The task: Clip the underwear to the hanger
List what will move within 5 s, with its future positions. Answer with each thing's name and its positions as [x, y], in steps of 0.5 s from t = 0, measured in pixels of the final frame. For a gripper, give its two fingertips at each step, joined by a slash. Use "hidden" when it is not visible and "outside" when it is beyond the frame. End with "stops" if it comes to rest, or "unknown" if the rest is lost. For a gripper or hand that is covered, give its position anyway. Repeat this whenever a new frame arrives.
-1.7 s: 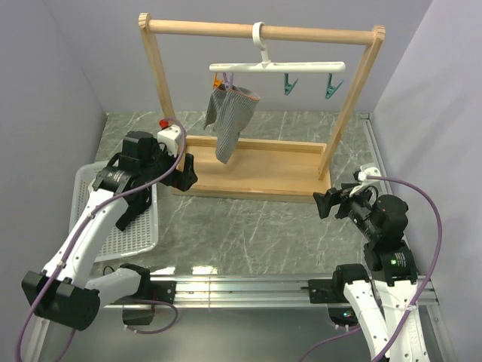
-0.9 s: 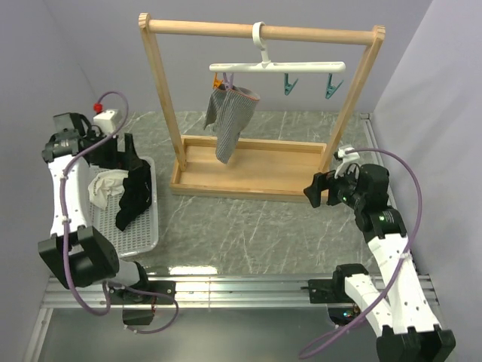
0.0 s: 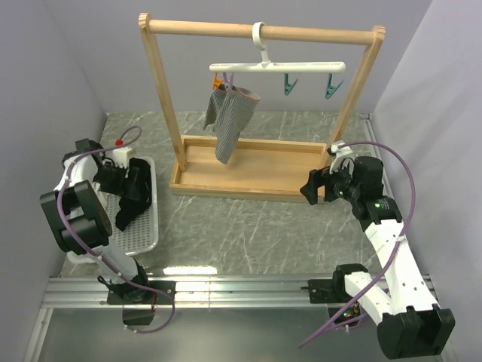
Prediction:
black underwear: [135, 193] [133, 187] [165, 175] [214, 192] [222, 236] stops
robot's left gripper: [121, 194]/[139, 198] [135, 200]/[135, 200] [155, 160]/[155, 160] [216, 187]/[216, 188] [223, 215]/[224, 217] [200, 190]/[204, 197] [185, 209]/[190, 216] [180, 201]/[185, 206] [178, 201]/[184, 206] [178, 202]/[183, 207] [181, 215]/[185, 220]
robot's right gripper: [301, 189]/[323, 180] [302, 186]/[324, 177] [303, 183]/[324, 174] [302, 191]/[322, 180] [300, 205]/[312, 195] [282, 223]/[287, 213] [238, 234]/[240, 227] [218, 238]/[220, 230] [218, 244]/[222, 234] [222, 240]/[223, 239] [227, 227]/[227, 227]

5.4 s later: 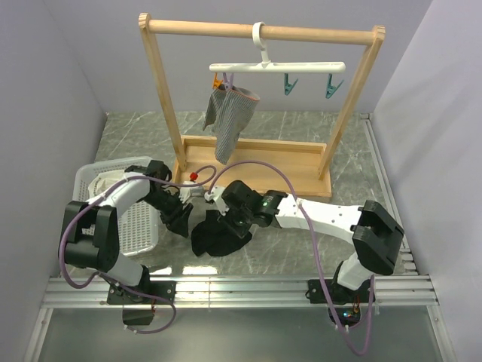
black underwear: [220, 234] [219, 234] [218, 234] [216, 235] [216, 235] [215, 235] [213, 227] [221, 210] [229, 214] [236, 237] [237, 235]
robot's left gripper: [184, 228]/[188, 235] [188, 232]/[192, 239] [192, 236]/[194, 240] [193, 236]/[193, 236] [192, 236]/[192, 236] [192, 235]/[192, 235] [193, 220]/[193, 220] [185, 188]/[185, 188] [184, 195]/[184, 195] [198, 208]/[198, 208] [181, 188]/[190, 199]
robot's right gripper: [231, 232]/[231, 232] [235, 240]/[241, 232] [232, 248]/[236, 239] [226, 248]/[231, 237] [219, 245]/[227, 231] [223, 238]/[223, 238] [226, 229]/[226, 229] [256, 197]/[256, 197] [276, 205]/[276, 205] [276, 213]/[276, 213] [273, 215]/[280, 208]

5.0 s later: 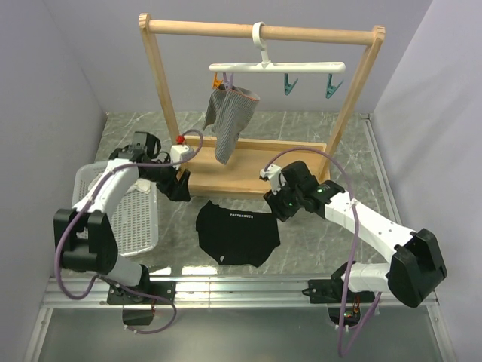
robot's left gripper: [181, 188]/[190, 199] [195, 212]/[200, 221] [197, 232]/[198, 241] [206, 242]/[204, 252] [207, 251]/[202, 263] [201, 260]/[194, 272] [208, 253]/[202, 267] [214, 253]/[206, 268] [222, 221]/[220, 248] [230, 169]/[241, 195] [258, 102]/[271, 120]
robot's right gripper: [273, 215]/[279, 208] [270, 231]/[274, 225] [267, 230]/[271, 226] [239, 216]/[242, 212] [235, 224]/[238, 221] [236, 224]/[239, 220] [236, 224]/[240, 221] [239, 225]/[244, 220] [242, 205]/[252, 193] [270, 182]/[285, 167] [299, 140]/[324, 129]

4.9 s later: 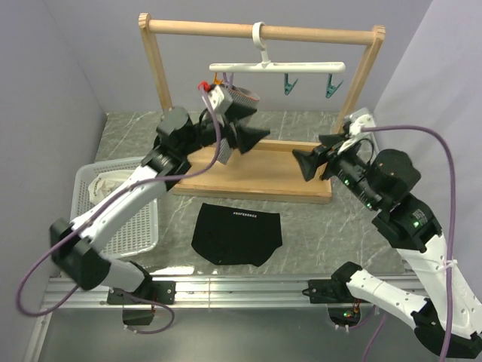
grey striped underwear: [230, 118] [230, 118] [230, 115] [229, 117] [220, 111] [224, 111] [224, 114] [228, 119] [225, 121] stops
robot's left gripper: [256, 110]/[269, 130] [277, 81]/[286, 95] [290, 86]/[294, 97] [296, 88]/[297, 92] [295, 87]/[298, 91] [295, 87]/[298, 90] [291, 87]/[294, 91] [290, 86]/[295, 95] [295, 87]/[297, 91] stops
robot's right gripper: [294, 148]/[318, 136] [299, 118]/[324, 111] [301, 113]/[325, 107] [303, 92]/[320, 91] [299, 85]/[310, 85] [292, 82]/[301, 83] [296, 83]/[297, 83] [300, 78]/[300, 78] [298, 79]/[298, 79] [292, 79]/[305, 78] [282, 76]/[300, 75]

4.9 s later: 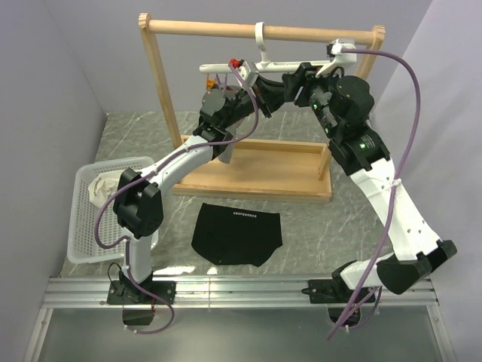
grey striped underwear: [224, 122] [215, 127] [224, 123] [221, 126] [221, 125] [220, 127] [221, 130] [218, 128] stops
robot's left gripper: [295, 88]/[296, 89] [294, 89]/[295, 90] [288, 94]/[295, 104] [287, 85]/[294, 95] [291, 84]/[291, 85] [291, 84]/[291, 85] [258, 120]/[267, 131] [209, 186]/[221, 190] [192, 215]/[212, 216] [197, 218]/[218, 220] [214, 215]/[231, 218]
robot's right gripper: [284, 74]/[302, 73] [289, 75]/[297, 75] [287, 75]/[295, 75] [285, 77]/[293, 77] [284, 75]/[295, 75] [290, 71]/[291, 71] stops

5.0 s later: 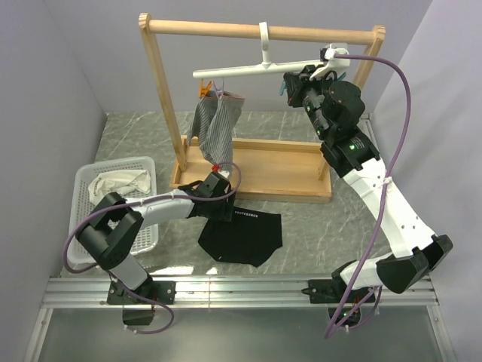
black underwear: [242, 236] [245, 236] [249, 221] [252, 183] [259, 156] [261, 147] [267, 145] [271, 144] [269, 142] [272, 141] [274, 134]
grey striped underwear: [216, 129] [217, 128] [217, 128] [213, 126] [208, 125] [206, 124] stops
robot's left gripper: [215, 215]/[231, 217] [226, 211]/[227, 212] [240, 196]/[240, 196] [258, 157]/[258, 157] [267, 132]/[267, 132] [269, 128]/[269, 128] [274, 124]/[274, 124] [275, 121]/[275, 121] [277, 119]/[277, 119] [277, 117]/[277, 117] [280, 111]/[280, 111]
robot's right gripper: [289, 74]/[289, 74] [289, 74]/[289, 74] [289, 74]/[289, 74] [288, 76]/[288, 76] [285, 78]/[285, 78] [284, 79]/[284, 79] stops

